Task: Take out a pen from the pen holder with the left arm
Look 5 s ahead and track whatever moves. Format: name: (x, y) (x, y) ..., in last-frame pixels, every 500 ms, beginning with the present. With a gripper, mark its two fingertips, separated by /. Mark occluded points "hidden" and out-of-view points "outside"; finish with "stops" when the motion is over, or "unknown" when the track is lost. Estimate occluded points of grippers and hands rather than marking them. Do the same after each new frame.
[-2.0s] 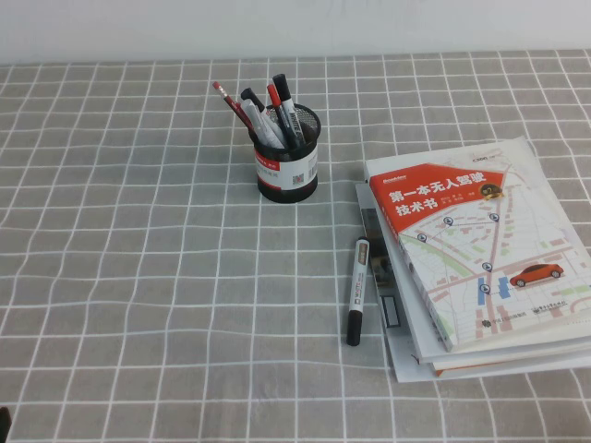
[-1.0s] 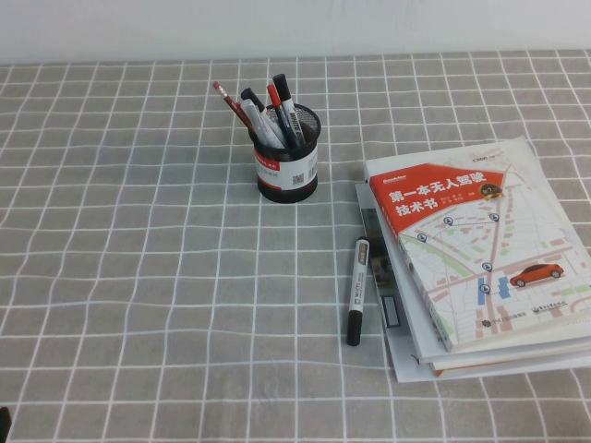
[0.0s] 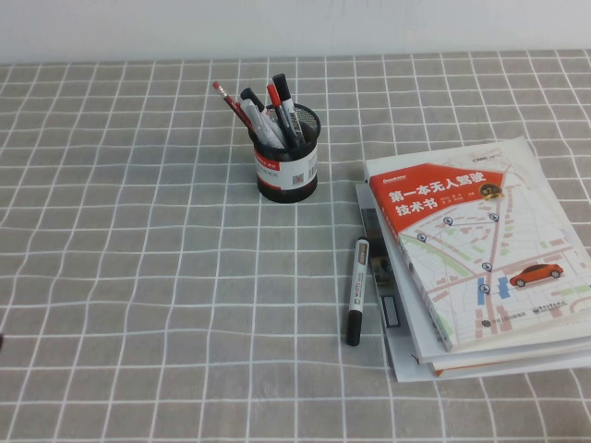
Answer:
red pencil: (254, 133) (254, 133) (254, 133) (254, 133) (254, 133) (254, 133) (255, 134) (262, 125) (264, 98) (264, 131) (265, 210)
black robot gripper: outside outside (186, 84)/(179, 67) (218, 81)/(212, 65) (235, 85)/(231, 70) (232, 101)/(228, 86) (237, 98)/(235, 86) (241, 79)/(239, 69) (241, 46)/(238, 35) (248, 69)/(250, 59) (262, 134)/(273, 128)

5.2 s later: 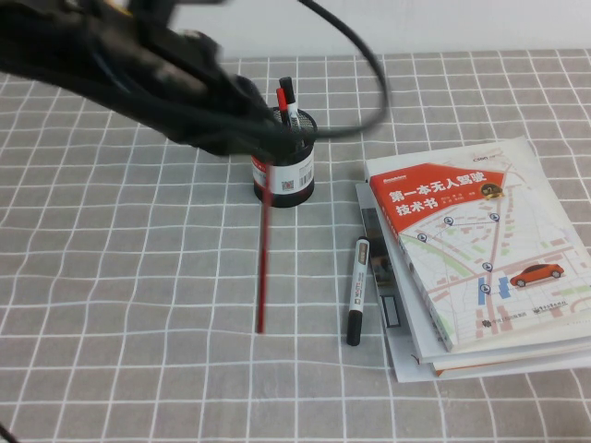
red pencil: (265, 242) (337, 293) (340, 301) (359, 302) (389, 307) stops
black robot gripper: (268, 161)/(282, 156) (352, 224)/(367, 220) (353, 237)/(371, 236) (352, 231)/(378, 232) (346, 195)/(373, 194) (295, 190)/(305, 210) (184, 297)/(166, 390) (137, 350)/(112, 441) (75, 367)/(48, 441) outside outside

